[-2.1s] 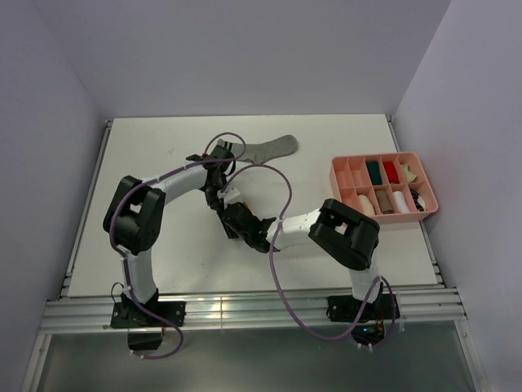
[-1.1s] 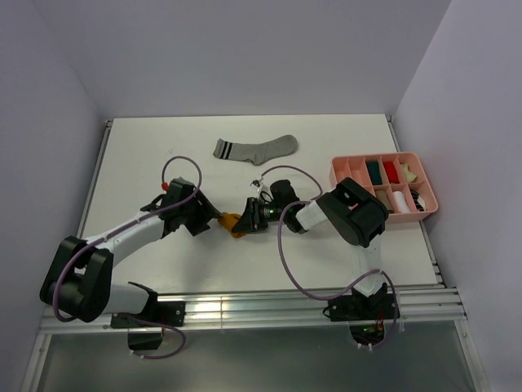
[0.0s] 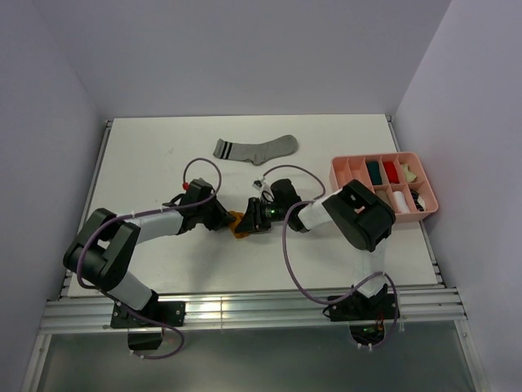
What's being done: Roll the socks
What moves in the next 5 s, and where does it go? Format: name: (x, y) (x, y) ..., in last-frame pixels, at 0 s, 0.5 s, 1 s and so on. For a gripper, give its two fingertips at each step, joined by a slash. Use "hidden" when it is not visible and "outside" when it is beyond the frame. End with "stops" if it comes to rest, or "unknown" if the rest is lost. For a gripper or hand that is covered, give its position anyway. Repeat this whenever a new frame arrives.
robot's right gripper: (236, 230)/(241, 230) (245, 219)/(257, 215) (235, 236)/(248, 226) (240, 234)/(247, 230) (244, 233)/(244, 233) (244, 234)/(244, 234) (244, 236)/(244, 236) (245, 234)/(252, 231) (231, 226)/(244, 216) (230, 236)/(243, 224) (235, 232)/(242, 224)

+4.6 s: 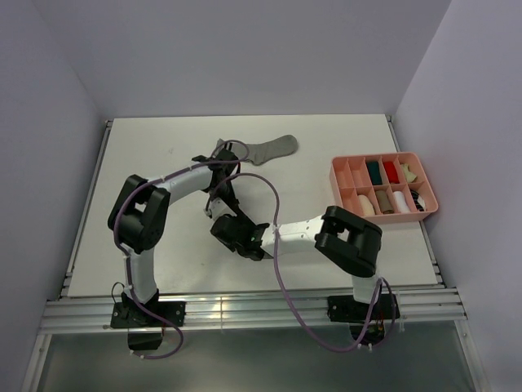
mustard yellow sock: hidden hidden hidden (268, 209) hidden (373, 157) hidden hidden (357, 175) (357, 174) hidden
robot's left gripper: (230, 220)/(236, 218) (227, 221)/(239, 217) (209, 170)/(227, 160) (153, 152)/(173, 140) (140, 183)/(162, 173) (143, 192)/(165, 184) (144, 194)/(165, 185) (143, 195)/(164, 186) (143, 195)/(164, 186) (145, 196)/(166, 188) (151, 202)/(174, 193)
robot's right gripper: (231, 236)/(243, 224) (235, 232)/(243, 225) (248, 249)/(255, 243) (291, 193)/(299, 190) (363, 169)/(372, 168) (368, 166)/(377, 164) (353, 173)/(361, 171) (353, 176)/(361, 174) (351, 177)/(365, 175) (353, 165)/(368, 164) (301, 147)/(314, 148)

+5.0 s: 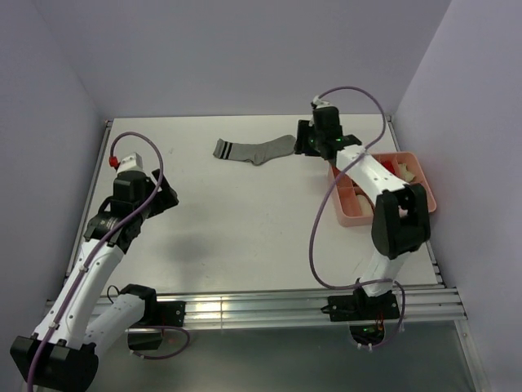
gray sock with black stripes: (258, 150) (258, 150) (253, 157) (248, 210) (250, 221) (254, 215) (253, 207) stops
robot's left gripper: (152, 202)/(174, 193) (152, 208)/(178, 196) (152, 208)/(178, 196) (153, 206)/(179, 195) (151, 203)/(177, 193) (156, 207)/(182, 199) (160, 207)/(184, 197) (165, 207)/(189, 195) (167, 210)/(189, 198) (168, 213)/(190, 200) (175, 221)/(195, 208)
robot's right gripper: (296, 148)/(310, 149) (248, 141)/(259, 141) (241, 160)/(251, 162) (238, 222)/(248, 219) (262, 208)/(273, 205) (264, 194)/(271, 192) (253, 191)/(265, 185) (232, 246)/(242, 234) (232, 250)/(240, 238) (233, 242)/(233, 242) (227, 246)/(227, 246)

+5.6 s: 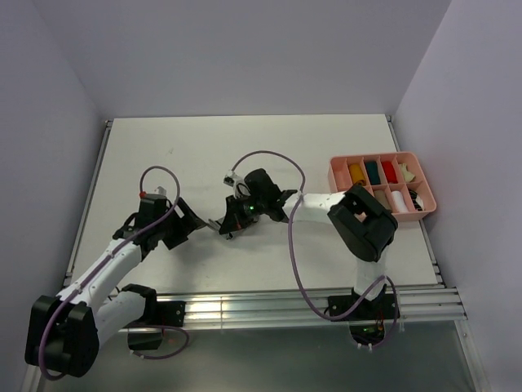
gray sock with black stripes: (245, 211) (246, 210) (248, 208) (249, 207) (255, 210) (261, 208) (261, 207) (261, 209) (259, 213) (260, 215) (261, 217)
robot's left gripper: (187, 237)/(204, 224) (191, 239)/(207, 226) (207, 242)/(218, 234) (219, 229)/(225, 225) (230, 223)/(232, 222) (232, 222)/(234, 220) (232, 221)/(234, 220) (229, 222)/(234, 220) (211, 234)/(227, 223) (224, 241)/(236, 230) (233, 239)/(238, 233)
robot's right gripper: (221, 231)/(221, 231) (233, 236)/(233, 236) (237, 233)/(237, 233) (237, 233)/(237, 233) (239, 226)/(244, 226) (234, 231)/(241, 225) (240, 236)/(247, 229) (239, 231)/(239, 231) (242, 239)/(242, 239) (242, 242)/(242, 242) (243, 244)/(243, 244)

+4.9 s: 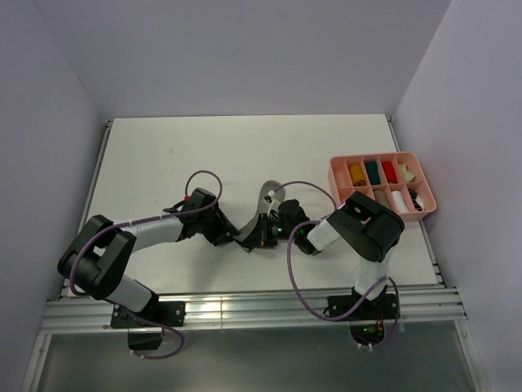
gray sock with black stripes: (261, 217) (259, 219) (256, 216) (253, 211) (254, 209) (254, 208) (254, 208) (254, 207) (253, 207) (247, 211) (244, 214)
robot's left gripper: (232, 239)/(239, 232) (235, 235)/(235, 235) (231, 233)/(231, 233) (231, 230)/(231, 230) (232, 227)/(232, 227) (232, 228)/(232, 228) (232, 228)/(232, 228) (231, 228)/(231, 228) (230, 227)/(230, 227) (212, 220)/(229, 211) (211, 240)/(225, 228)
robot's right gripper: (243, 244)/(243, 244) (244, 233)/(249, 232) (253, 216)/(259, 215) (245, 205)/(252, 204) (235, 227)/(243, 221) (234, 244)/(241, 237) (236, 238)/(243, 232) (237, 240)/(243, 234) (239, 232)/(239, 232) (231, 239)/(231, 239) (236, 242)/(236, 242)

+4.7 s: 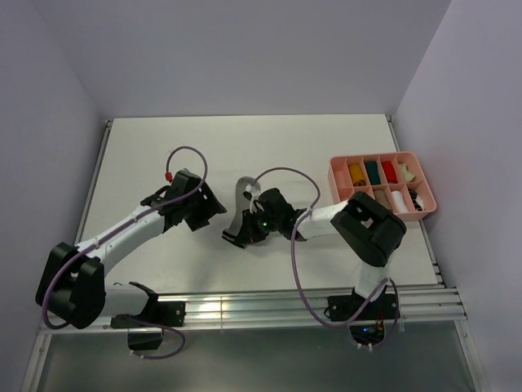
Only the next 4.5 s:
robot's left gripper: (209, 222)/(225, 210) (217, 242)/(229, 230) (228, 239)/(232, 236) (231, 228)/(231, 228) (226, 227)/(226, 227) (225, 228)/(225, 228) (226, 228)/(226, 228) (209, 219)/(226, 211) (210, 233)/(223, 221) (223, 238)/(234, 229)
robot's right gripper: (237, 242)/(237, 242) (237, 243)/(237, 243) (237, 244)/(237, 244) (241, 238)/(247, 236) (235, 238)/(246, 231) (223, 242)/(232, 233) (232, 237)/(232, 237) (236, 240)/(236, 240) (241, 242)/(241, 242) (241, 243)/(242, 243)

